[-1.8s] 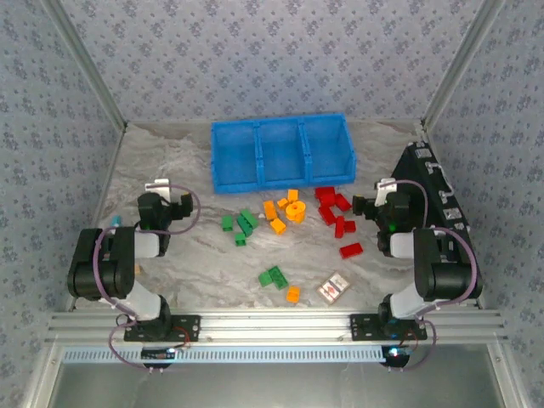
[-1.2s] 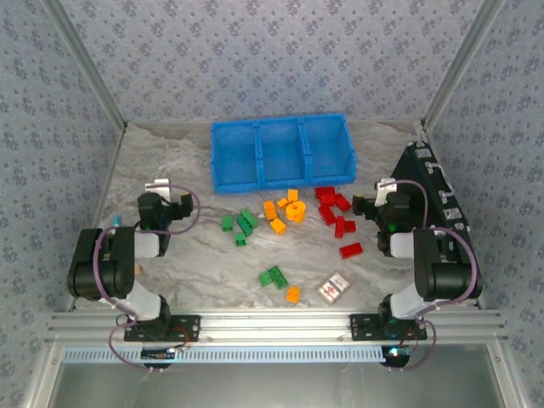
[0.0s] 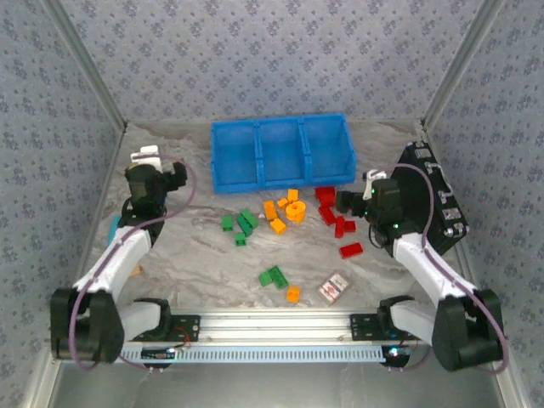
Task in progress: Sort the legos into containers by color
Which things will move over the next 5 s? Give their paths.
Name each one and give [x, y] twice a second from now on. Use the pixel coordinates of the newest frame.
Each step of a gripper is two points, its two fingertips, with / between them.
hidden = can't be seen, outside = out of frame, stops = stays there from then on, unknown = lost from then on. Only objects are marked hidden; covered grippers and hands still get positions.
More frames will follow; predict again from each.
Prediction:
long red lego brick: [350, 251] hidden hidden [350, 251] hidden hidden hidden hidden [322, 150] [322, 155] hidden
robot's left gripper: [143, 167]/[175, 161] [179, 172]/[211, 185] [201, 205]/[228, 222] [207, 207]/[233, 224] [208, 207]/[234, 224] [213, 196]/[238, 215] [211, 201]/[236, 219] [211, 199]/[236, 218] [211, 190]/[236, 209] [216, 150]/[244, 169] [226, 154]/[251, 174]
robot's right gripper: [342, 193]/[371, 195] [331, 235]/[360, 238] [340, 257]/[371, 265] [346, 253]/[369, 270] [351, 244]/[366, 264] [348, 244]/[361, 260] [351, 250]/[360, 260] [348, 226]/[354, 229] [321, 150]/[328, 150] [321, 144]/[331, 145] [301, 165]/[324, 162]

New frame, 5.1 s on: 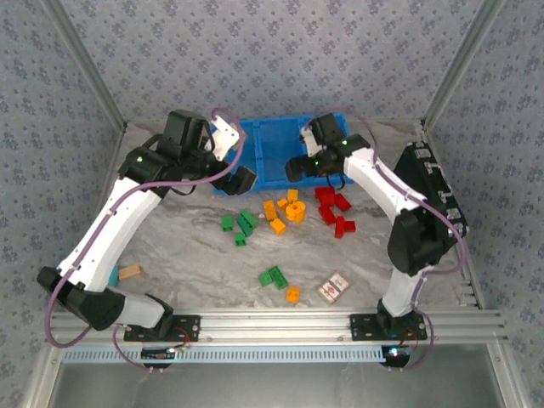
round yellow lego piece: [296, 208] [296, 208] hidden hidden hidden hidden [281, 172] hidden [284, 173] stops
robot's left gripper: [227, 156]/[252, 176] [231, 158]/[255, 178] [232, 164]/[256, 183] [232, 167]/[255, 186] [232, 166]/[255, 185] [237, 161]/[260, 180] [236, 161]/[259, 179] [228, 165]/[252, 185] [218, 170]/[244, 190] [211, 163]/[238, 184] [207, 166]/[235, 187]
robot's right gripper: [293, 174]/[319, 168] [284, 207]/[309, 197] [283, 216]/[307, 205] [289, 212]/[304, 205] [287, 197]/[303, 191] [273, 152]/[287, 148] [272, 161]/[288, 156] [270, 171]/[290, 164] [267, 219]/[288, 208] [265, 227]/[284, 217] [273, 231]/[284, 225]

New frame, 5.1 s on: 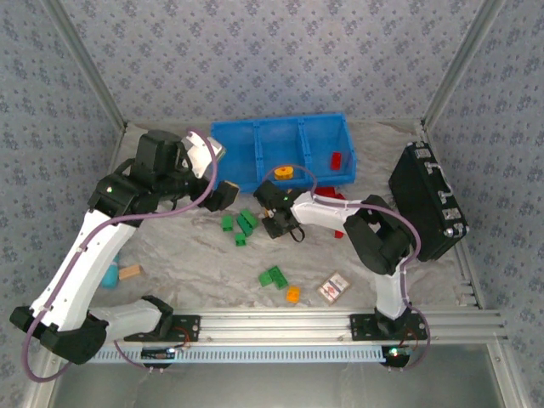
robot's left gripper: [207, 166]/[235, 188] [208, 163]/[235, 186] [210, 165]/[236, 187] [211, 166]/[237, 187] [213, 171]/[239, 192] [213, 172]/[238, 194] [214, 174]/[238, 195] [216, 174]/[240, 196] [216, 174]/[240, 196] [216, 172]/[240, 194] [210, 170]/[235, 193]
robot's right gripper: [274, 230]/[284, 225] [273, 210]/[281, 205] [279, 162]/[287, 159] [278, 169]/[292, 164] [276, 192]/[292, 184] [291, 216]/[308, 208] [290, 218]/[309, 208] [289, 217]/[303, 210] [293, 216]/[300, 213] [278, 166]/[286, 163] [274, 162]/[285, 158]

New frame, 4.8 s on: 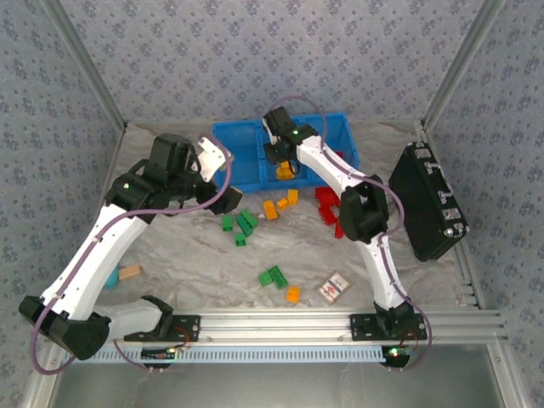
square yellow lego brick: [285, 163] hidden hidden [285, 163] [285, 163] [285, 163] [285, 163] [285, 163] [285, 163] [281, 162] [280, 152]
small yellow lego brick: [283, 204] [283, 204] [283, 204] [283, 204] [285, 207] [289, 211] stops
robot's left gripper: [214, 171]/[239, 193] [208, 170]/[234, 193] [209, 170]/[235, 195] [208, 175]/[233, 201] [206, 177]/[231, 203] [206, 177]/[231, 204] [205, 177]/[231, 204] [204, 178]/[230, 204] [206, 177]/[231, 204] [207, 172]/[232, 199] [207, 172]/[232, 198]
robot's right gripper: [273, 155]/[282, 152] [274, 162]/[289, 157] [272, 176]/[287, 170] [260, 203]/[273, 198] [259, 204]/[273, 199] [260, 205]/[274, 200] [262, 215]/[273, 211] [271, 214]/[279, 211] [279, 156]/[287, 154] [279, 151]/[291, 149] [283, 159]/[297, 154]

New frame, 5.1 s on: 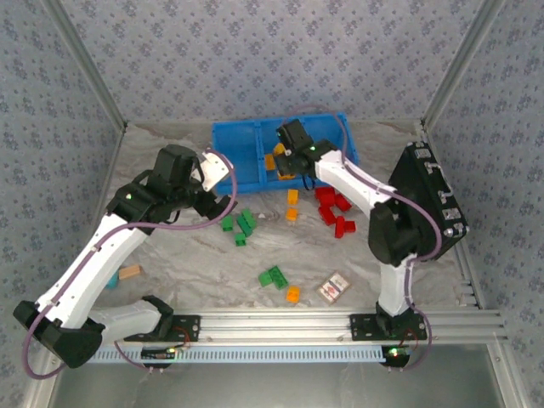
square yellow lego brick: [292, 196] [292, 196] [292, 196] hidden hidden hidden hidden hidden hidden [281, 157] [281, 157]
robot's left gripper: [207, 172]/[232, 198] [205, 172]/[231, 197] [203, 173]/[229, 199] [203, 174]/[229, 200] [203, 174]/[229, 200] [205, 176]/[230, 202] [204, 176]/[229, 202] [203, 177]/[228, 203] [204, 177]/[229, 203] [207, 179]/[231, 206] [202, 181]/[228, 208]
robot's right gripper: [285, 165]/[299, 161] [287, 189]/[306, 188] [282, 195]/[303, 195] [287, 195]/[300, 196] [291, 198]/[299, 198] [287, 194]/[295, 193] [280, 162]/[288, 161] [279, 159]/[290, 158] [279, 177]/[295, 174] [280, 211]/[299, 209] [281, 213]/[299, 213]

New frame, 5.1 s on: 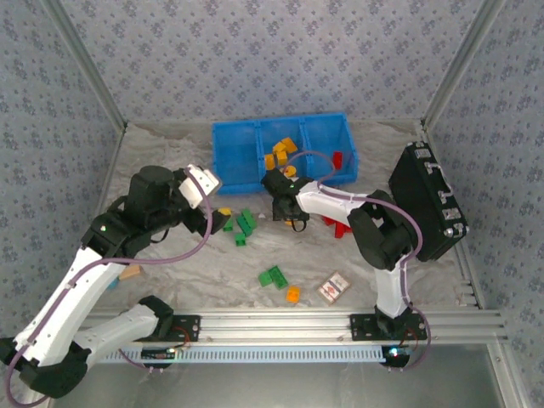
small yellow lego brick: [291, 219] [291, 219] hidden hidden hidden hidden [289, 162] stops
robot's left gripper: [201, 181]/[227, 209] [201, 181]/[227, 209] [199, 180]/[225, 208] [202, 175]/[227, 203] [205, 171]/[230, 197] [207, 169]/[233, 195] [198, 174]/[226, 201] [195, 177]/[223, 204] [193, 182]/[221, 208] stops
robot's right gripper: [283, 214]/[300, 213] [288, 219]/[299, 219] [288, 211]/[296, 210] [282, 157]/[290, 157] [281, 163]/[296, 161] [280, 190]/[301, 185] [282, 281]/[305, 272] [290, 300]/[315, 298] [286, 292]/[309, 293] [287, 292]/[302, 292] [294, 288]/[304, 287]

